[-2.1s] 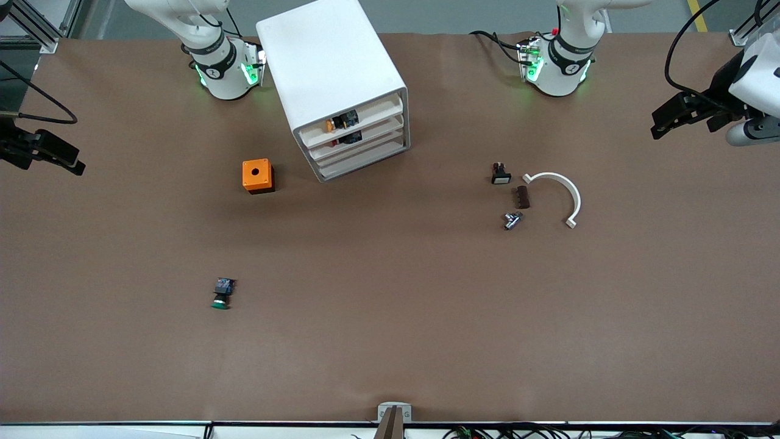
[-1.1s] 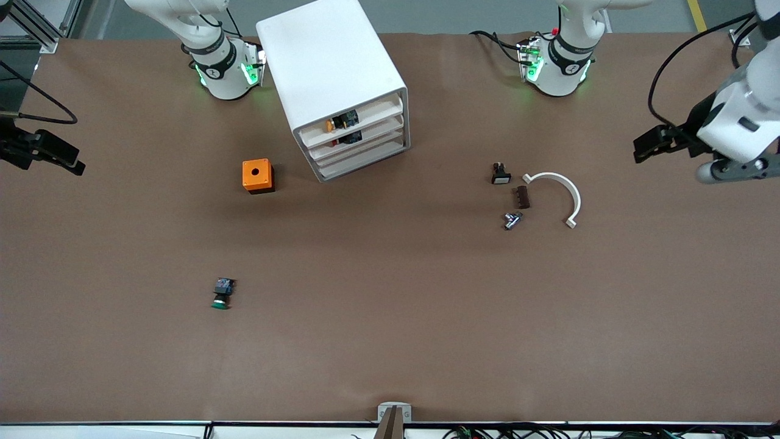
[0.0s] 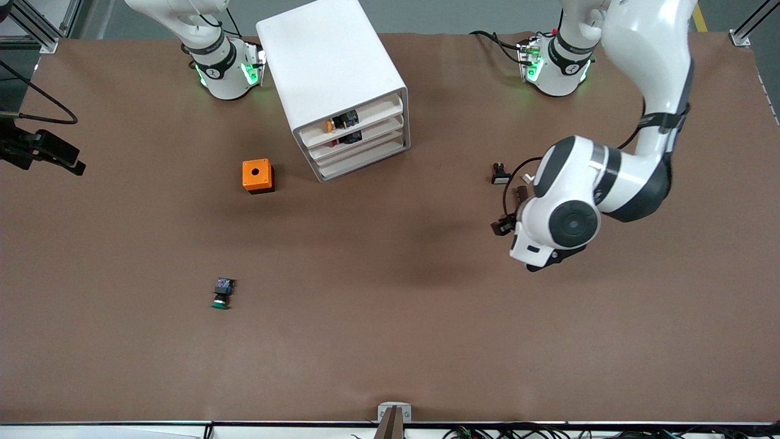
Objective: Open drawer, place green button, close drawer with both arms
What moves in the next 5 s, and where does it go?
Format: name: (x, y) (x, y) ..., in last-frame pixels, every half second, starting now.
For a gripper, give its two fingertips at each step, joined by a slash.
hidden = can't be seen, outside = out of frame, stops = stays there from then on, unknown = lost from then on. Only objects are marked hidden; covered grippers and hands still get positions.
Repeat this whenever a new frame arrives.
white drawer: (352, 135) (352, 135) (352, 135) (352, 135) (352, 135) (352, 135) (352, 135) (352, 135) (352, 135) (364, 156) (369, 168)
robot's left gripper: (501, 222)/(535, 206) (469, 216)/(494, 192) (458, 213)/(476, 185) (451, 206)/(463, 177) (433, 196)/(439, 168) (408, 180)/(409, 158) (386, 159)/(384, 142) (375, 145)/(374, 133) (372, 144)/(372, 141) (388, 179)/(387, 176) (395, 196)/(394, 189)
robot's right gripper: (32, 165)/(81, 170) (32, 165)/(81, 170) (32, 165)/(81, 170) (32, 165)/(81, 170) (32, 165)/(81, 170) (32, 166)/(81, 172) (66, 199)/(112, 203) (130, 232)/(170, 234) (178, 262)/(213, 263) (199, 285)/(230, 287) (210, 286)/(235, 287)

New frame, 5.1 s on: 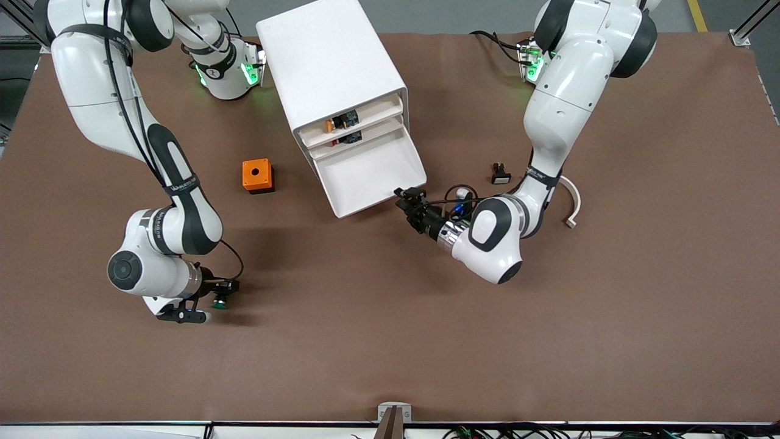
green push button: (223, 293) (225, 292) (236, 281) (266, 244) (324, 209) (357, 194) stops
robot's left gripper: (397, 201)/(395, 191) (448, 240)/(444, 213) (515, 259)/(510, 224) (566, 266)/(564, 228) (585, 263)/(595, 224) (579, 255)/(600, 221) (545, 254)/(576, 230) (500, 249)/(535, 235) (429, 244)/(463, 238) (396, 230)/(429, 226) (374, 207)/(405, 201)
robot's right gripper: (214, 285)/(235, 287) (220, 287)/(233, 289) (234, 271)/(247, 276) (269, 232)/(281, 242) (338, 195)/(345, 208) (369, 182)/(375, 194) (364, 180)/(373, 201) (307, 205)/(322, 236) (206, 225)/(231, 251) (105, 219)/(139, 230) (66, 175)/(108, 180)

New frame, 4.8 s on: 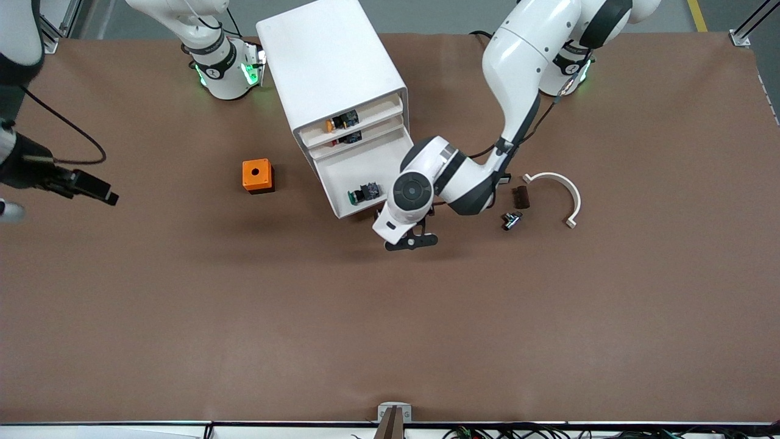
green push button: (363, 193) hidden hidden hidden hidden (344, 148) stops
white drawer: (369, 169) (359, 148) (352, 135) stops
robot's left gripper: (386, 219)/(418, 215) (363, 192)/(393, 185) (348, 167)/(377, 159) (345, 161)/(374, 153) (346, 163)/(375, 154) (374, 213)/(405, 200) (454, 246)/(486, 224) (549, 236)/(589, 216) (636, 202)/(684, 187) (645, 182)/(695, 170) (643, 159)/(692, 148)
robot's right gripper: (76, 195)/(115, 202) (71, 172)/(115, 177) (53, 168)/(100, 173) stops

